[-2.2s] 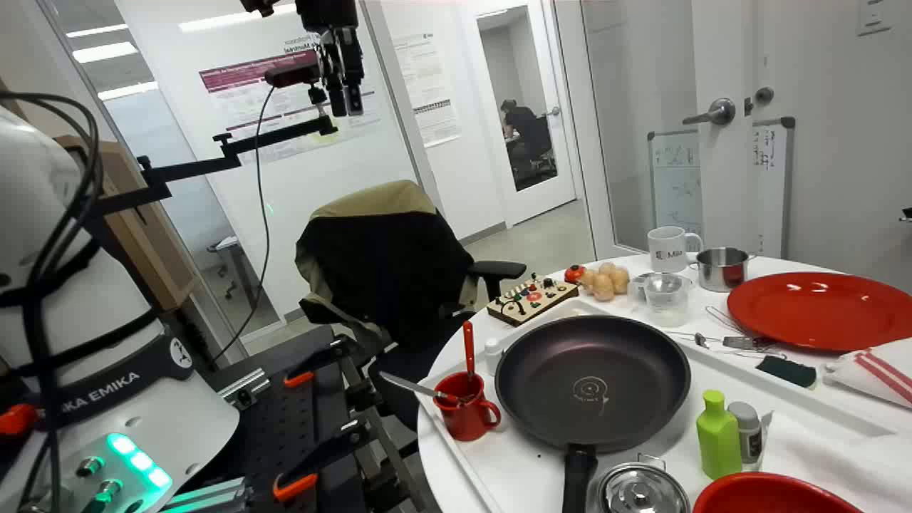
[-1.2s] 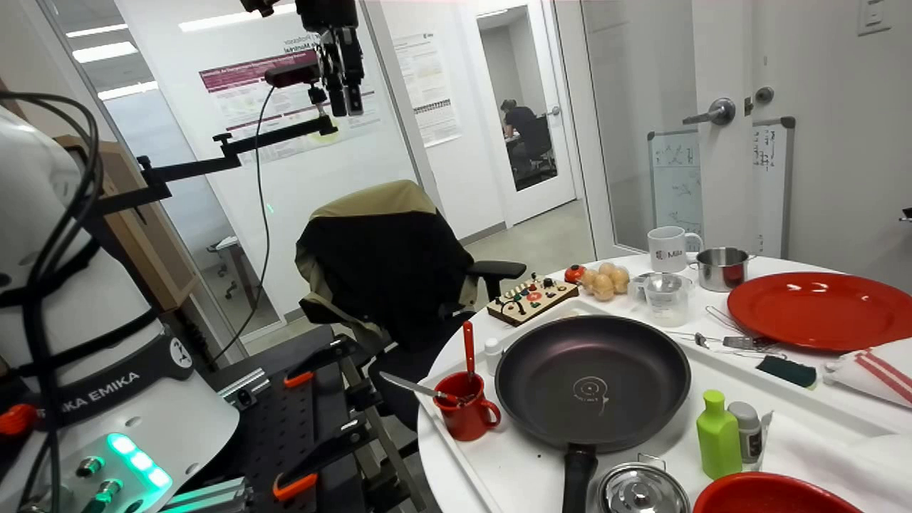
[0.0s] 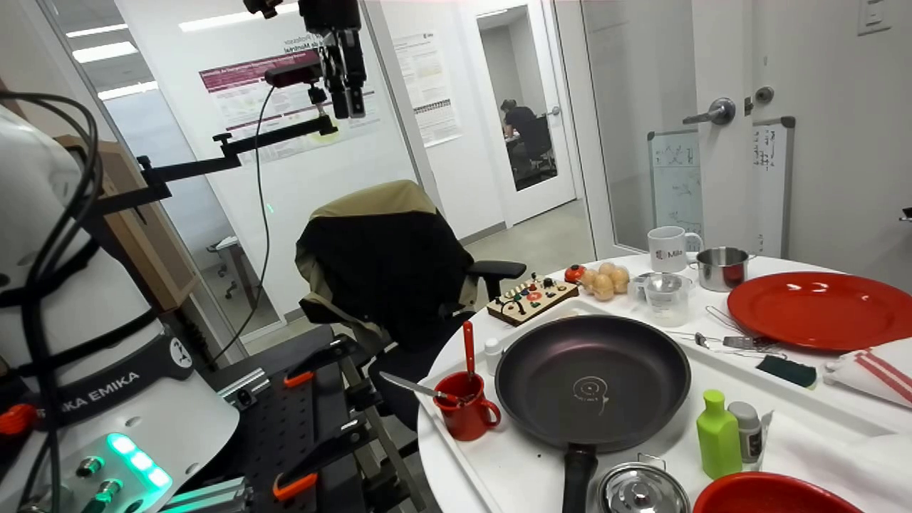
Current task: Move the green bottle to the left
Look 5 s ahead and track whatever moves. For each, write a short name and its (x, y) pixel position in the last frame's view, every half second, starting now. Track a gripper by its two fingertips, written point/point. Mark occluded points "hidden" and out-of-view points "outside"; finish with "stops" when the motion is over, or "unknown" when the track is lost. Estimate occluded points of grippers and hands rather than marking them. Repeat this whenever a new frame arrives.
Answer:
gripper: (357, 118)/(344, 118) (389, 131)/(378, 129) (438, 135)/(428, 139) (493, 166)/(479, 175) (566, 238)/(544, 223) (633, 282)/(580, 249) (713, 330)/(634, 288) (755, 382)/(671, 335) (736, 384)/(666, 343) (739, 377)/(681, 339) (727, 400)/(678, 359)

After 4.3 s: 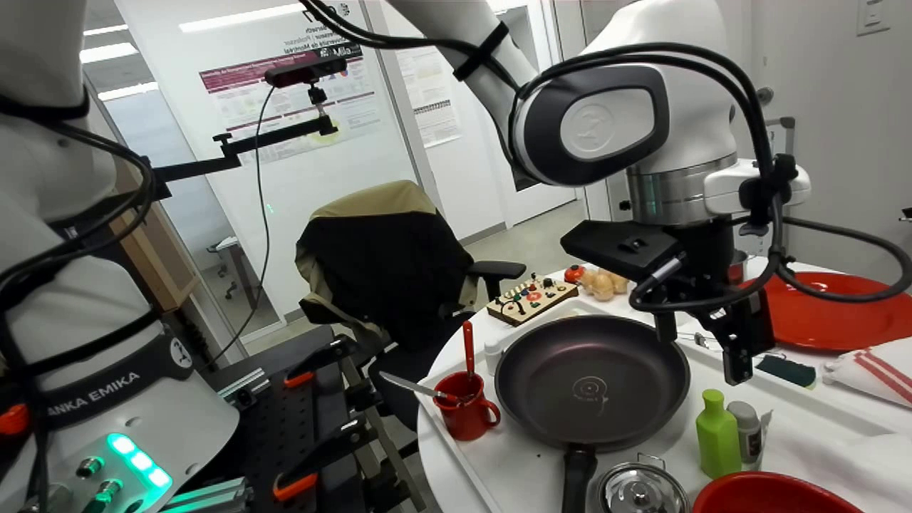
green bottle: (718, 437) (718, 437) (718, 437) (718, 437) (718, 437) (718, 437) (719, 437) (725, 433) (734, 425) (744, 401) (741, 355)
gripper: (734, 381)/(671, 342) (736, 381)/(684, 342) (720, 424)/(673, 379) (730, 430)/(678, 384) (744, 434)/(686, 387) (742, 453)/(685, 403) (736, 457)/(689, 415) (723, 448)/(703, 431) (726, 444)/(706, 427) (747, 411)/(725, 396) (749, 364)/(727, 352)

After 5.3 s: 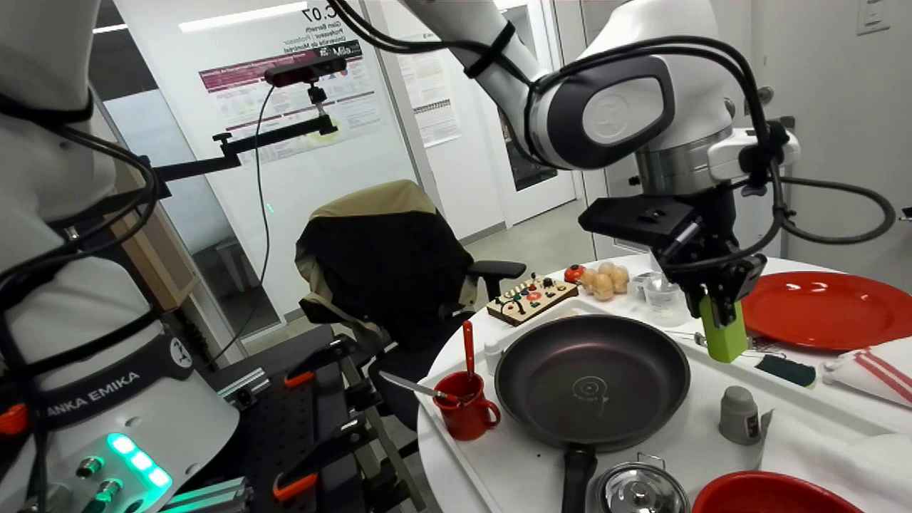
green bottle: (722, 322) (653, 295) (590, 272) (549, 264) (534, 265) (534, 265) (529, 272) (524, 277) (513, 286) (499, 296) (490, 306)
gripper: (724, 326)/(702, 317) (654, 286)/(636, 281) (591, 269)/(575, 269) (550, 257)/(533, 261) (541, 258)/(525, 262) (541, 258)/(525, 262) (538, 268)/(522, 271) (534, 274)/(518, 277) (521, 281)/(506, 284) (507, 290)/(492, 294) (500, 306)/(486, 309)

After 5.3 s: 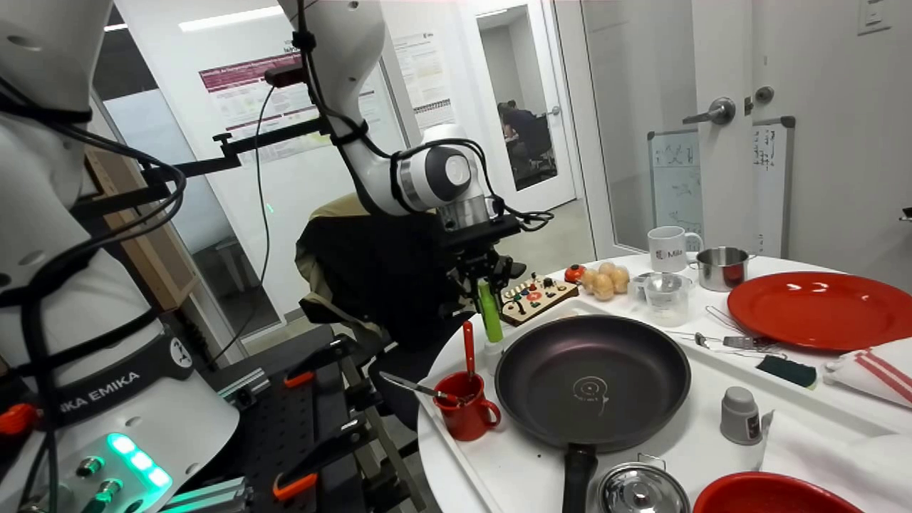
green bottle: (489, 312) (492, 313) (494, 311) (496, 305) (496, 306) (497, 308) (501, 310) (504, 315) (505, 321) stops
gripper: (498, 309)/(484, 313) (501, 309)/(487, 313) (505, 307)/(491, 312) (505, 301)/(492, 306) (506, 303)/(492, 308) (507, 303)/(494, 308) (510, 303)/(497, 309) (511, 311)/(498, 317) (513, 319)/(500, 324) stops

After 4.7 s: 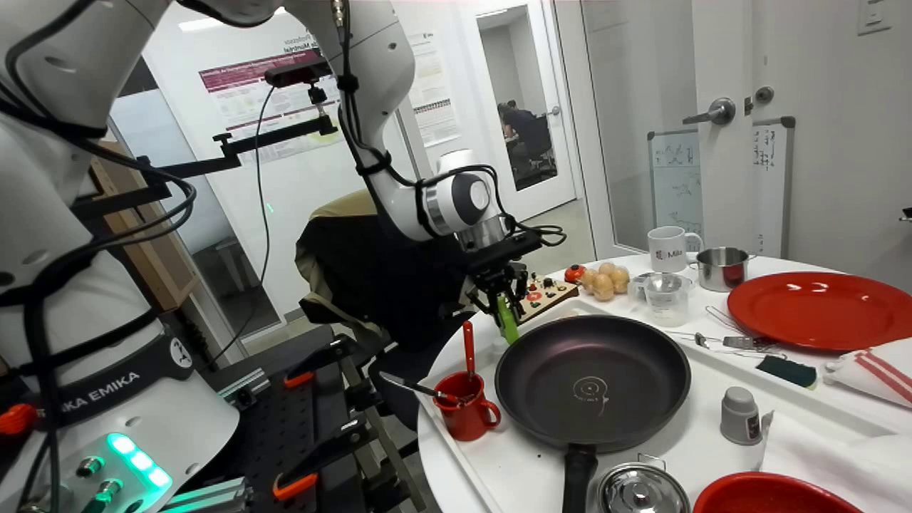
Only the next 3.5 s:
gripper: (517, 320)/(504, 325) (517, 320)/(505, 326) (524, 316)/(498, 327) (530, 310)/(492, 325) (531, 305)/(494, 321) (535, 274)/(497, 290) (538, 254)/(497, 267) (556, 256)/(513, 258)

